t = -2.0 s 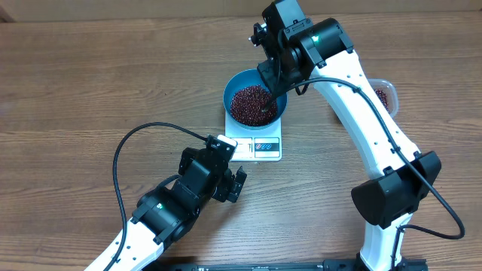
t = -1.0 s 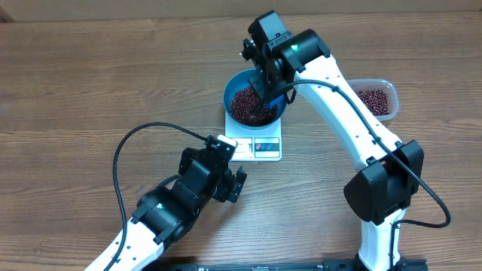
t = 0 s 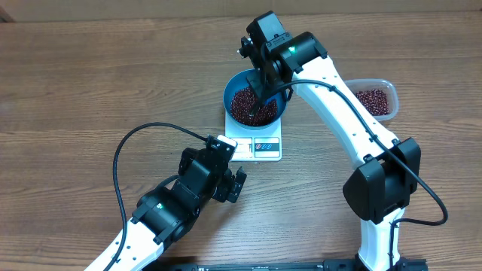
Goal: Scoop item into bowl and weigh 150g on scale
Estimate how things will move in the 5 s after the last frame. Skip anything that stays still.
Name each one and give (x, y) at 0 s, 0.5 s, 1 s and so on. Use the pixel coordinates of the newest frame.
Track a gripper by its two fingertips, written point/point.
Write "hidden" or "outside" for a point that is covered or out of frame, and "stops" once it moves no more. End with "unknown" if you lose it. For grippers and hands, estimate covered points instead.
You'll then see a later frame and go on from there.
robot's right gripper: (264, 86)/(264, 86) (265, 89)/(265, 89) (264, 90)/(264, 90) (260, 95)/(260, 95) (261, 97)/(261, 97) (266, 91)/(266, 91) (265, 85)/(265, 85) (270, 85)/(270, 85) (267, 87)/(267, 87) (264, 87)/(264, 87) (262, 88)/(262, 88)

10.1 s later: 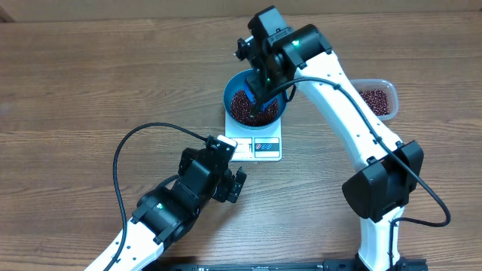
blue plastic scoop: (261, 91) (261, 91) (261, 91) (261, 91) (261, 90) (278, 84) (343, 77) (396, 81) (400, 76) (364, 75) (283, 78)
robot's right gripper: (261, 90)/(261, 90) (264, 89)/(264, 89) (264, 89)/(264, 89) (264, 89)/(264, 89) (264, 88)/(264, 88) (285, 80)/(285, 80) (355, 73)/(355, 73) (394, 77)/(394, 77) (394, 72)/(394, 72) (360, 64)/(360, 64) (285, 76)/(285, 76)

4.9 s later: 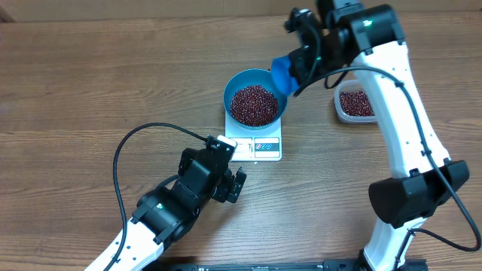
blue plastic scoop: (286, 75) (270, 89) (270, 89) (269, 90) (269, 90) (268, 91) (265, 93) (261, 96) (262, 95) stops
robot's right gripper: (292, 73)/(292, 73) (272, 86)/(272, 86) (269, 82)/(269, 82) (268, 87)/(268, 87) (268, 86)/(268, 86) (268, 87)/(268, 87) (266, 90)/(266, 90) (260, 93)/(260, 93) (262, 95)/(262, 95) (265, 92)/(265, 92) (266, 90)/(266, 90)

